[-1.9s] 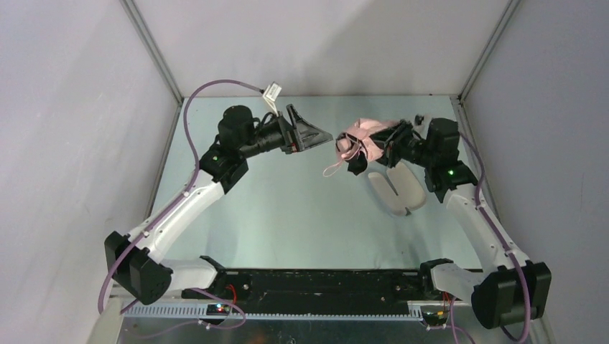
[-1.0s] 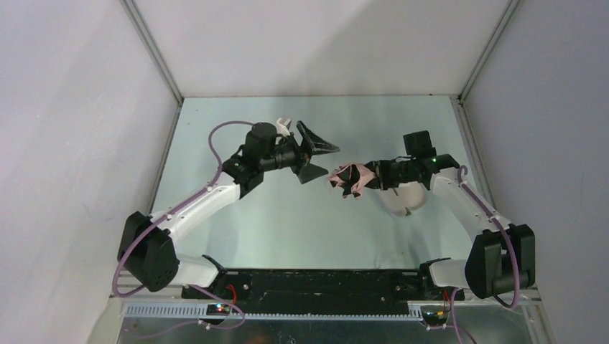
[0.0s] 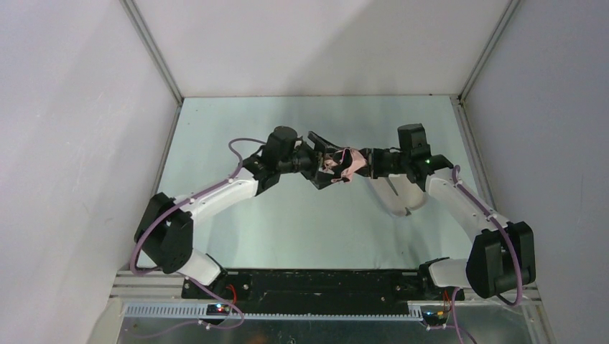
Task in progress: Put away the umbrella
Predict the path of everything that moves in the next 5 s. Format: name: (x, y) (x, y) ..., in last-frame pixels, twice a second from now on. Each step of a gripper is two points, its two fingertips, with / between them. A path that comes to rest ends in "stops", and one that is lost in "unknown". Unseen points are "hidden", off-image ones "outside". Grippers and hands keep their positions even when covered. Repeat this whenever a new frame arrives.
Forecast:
pink folding umbrella: (352, 163) (351, 163) (348, 157) (354, 160) (359, 158) (361, 155) (365, 152) (369, 146) (370, 142) stops
robot's left gripper: (343, 177)/(349, 153) (346, 168)/(348, 158) (342, 162)/(345, 153) (347, 167)/(350, 158) (352, 169)/(354, 158) (353, 166)/(354, 155) (355, 162)/(355, 151) (356, 154)/(355, 144) (357, 142)/(355, 131) (358, 144)/(356, 134) (359, 148)/(358, 137)
robot's right gripper: (342, 159)/(342, 167) (344, 160)/(344, 169) (356, 159)/(358, 181) (353, 150)/(355, 172) (356, 138)/(361, 170) (368, 134)/(375, 165) (384, 124)/(395, 152) (396, 135)/(405, 156) (388, 157)/(399, 161) (375, 146)/(384, 135) (370, 141)/(372, 136)

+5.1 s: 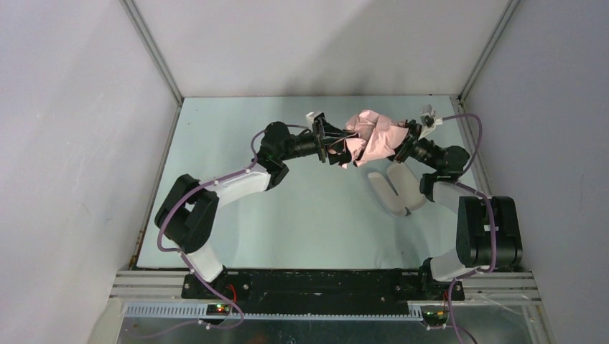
pink folding umbrella: (371, 138) (376, 145) (379, 171) (391, 161) (380, 118) (366, 106) (356, 116) (352, 114) (345, 118) (348, 119) (355, 114)
robot's left gripper: (359, 148)/(358, 137) (362, 154)/(361, 144) (363, 180)/(363, 169) (373, 184)/(373, 173) (365, 126)/(365, 113) (350, 108)/(351, 98) (336, 119)/(342, 113) (337, 118)/(345, 117) (327, 128)/(335, 131) (326, 127)/(334, 135) (333, 125)/(340, 134)
robot's right gripper: (370, 140)/(372, 136) (383, 133)/(383, 133) (388, 117)/(388, 117) (375, 106)/(375, 106) (364, 136)/(364, 136) (356, 143)/(356, 143) (360, 132)/(360, 132) (363, 120)/(363, 120) (353, 124)/(353, 124) (349, 123)/(349, 123) (352, 118)/(352, 118)

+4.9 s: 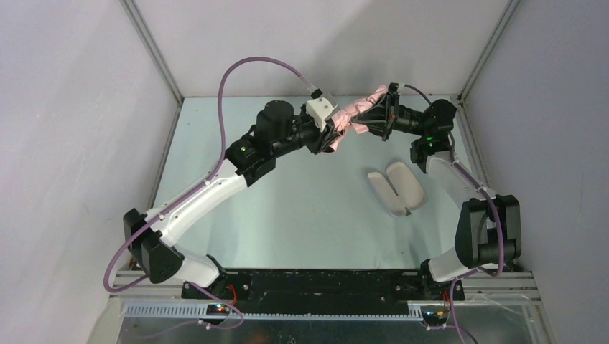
pink folding umbrella: (354, 115) (363, 109) (364, 111) (365, 116) (362, 128) (360, 159) (351, 186) (348, 187) stops
robot's left gripper: (332, 126)/(340, 134) (341, 123)/(348, 132) (342, 125)/(349, 134) (338, 130)/(344, 140) (335, 142)/(340, 152) (337, 174)/(342, 183) (339, 197)/(343, 205) (342, 202)/(345, 209) stops
robot's right gripper: (351, 119)/(351, 119) (361, 112)/(361, 112) (363, 113)/(363, 113) (359, 118)/(359, 118) (355, 131)/(355, 131) (353, 161)/(353, 161) (354, 185)/(354, 185) (356, 189)/(356, 189) (352, 193)/(352, 193) (349, 192)/(349, 192) (330, 185)/(332, 186)

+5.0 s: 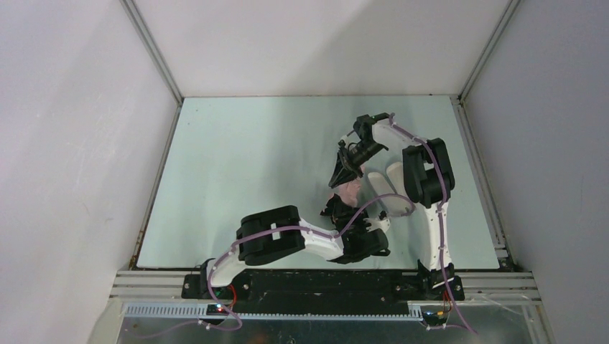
pink folding umbrella: (347, 190) (348, 189) (348, 189) (348, 189) (348, 189) (349, 166) (342, 162) (342, 163) (342, 166) (388, 165) (430, 181)
robot's left gripper: (339, 204)/(342, 211) (339, 204)/(342, 211) (339, 204)/(343, 211) (340, 204)/(343, 211) (339, 203)/(342, 210) (322, 192)/(331, 198) (321, 181)/(329, 183) (330, 177)/(337, 179) (329, 181)/(336, 184) (314, 162)/(334, 171) (344, 177)/(359, 168)
robot's right gripper: (331, 185)/(332, 186) (338, 159)/(344, 168) (353, 184)/(353, 184) (354, 187)/(354, 187) (350, 192)/(350, 192) (360, 148)/(373, 161) (358, 142)/(373, 165) (343, 144)/(357, 169) (337, 159)/(345, 172) (388, 148)/(396, 156) (427, 173)/(439, 175)

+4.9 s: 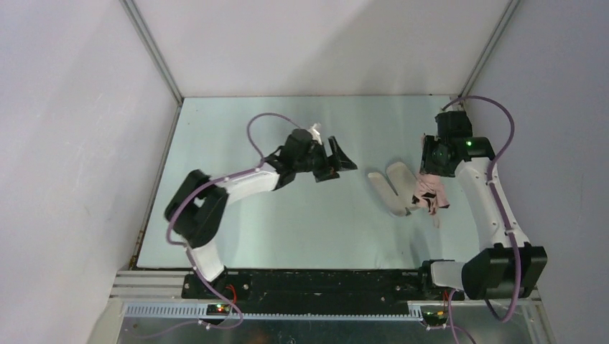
pink folding umbrella: (430, 181) (431, 182) (404, 191) (363, 203) (348, 212) (346, 215) (346, 214) (346, 216) (347, 216) (351, 210) (353, 210)
lavender clamshell case: (398, 188) (398, 188) (382, 190) (362, 202) (358, 205) (358, 204) (359, 204) (355, 204) (358, 203) (360, 202) (360, 199)
robot's left gripper: (340, 175)/(356, 167) (365, 199)/(377, 192) (365, 187)/(365, 187) (339, 199)/(339, 199) (339, 200)/(339, 200) (329, 201)/(335, 200) (326, 202)/(338, 200) (337, 206)/(352, 205) (345, 208)/(346, 208) (348, 201)/(348, 201) (345, 203)/(354, 199)
robot's right gripper: (425, 172)/(438, 174) (429, 173)/(442, 174) (398, 185)/(409, 185) (352, 201)/(360, 202) (339, 209)/(348, 212) (340, 190)/(363, 198) (382, 187)/(404, 200) (362, 204)/(373, 210) (367, 211)/(368, 211) (367, 215)/(378, 218) (362, 200)/(377, 208)

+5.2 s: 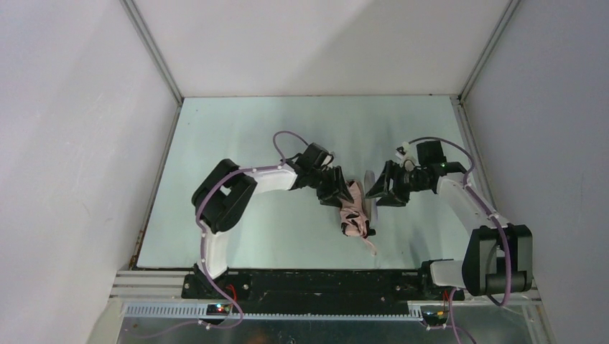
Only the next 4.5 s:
pink folding umbrella: (354, 210) (355, 209) (355, 209) (354, 209) (354, 209) (353, 207) (352, 203) (335, 194) (317, 187) (311, 189)
lavender clamshell case: (361, 199) (364, 200) (363, 200) (358, 201) (357, 202) (357, 201) (356, 197) (342, 188) (327, 181) (321, 182)
robot's left gripper: (343, 205)/(353, 201) (343, 205)/(353, 200) (340, 205)/(347, 201) (347, 202)/(350, 200) (329, 215)/(344, 204) (346, 208)/(356, 199) (350, 200)/(352, 198) (329, 192)/(332, 190) (314, 182)/(318, 182) (309, 182)/(314, 182)
robot's right gripper: (367, 197)/(376, 203) (388, 194)/(393, 201) (390, 202)/(396, 209) (357, 202)/(368, 214) (354, 206)/(363, 217) (354, 204)/(361, 214) (351, 197)/(359, 211) (364, 181)/(375, 192) (361, 173)/(380, 167) (334, 203)/(342, 192)

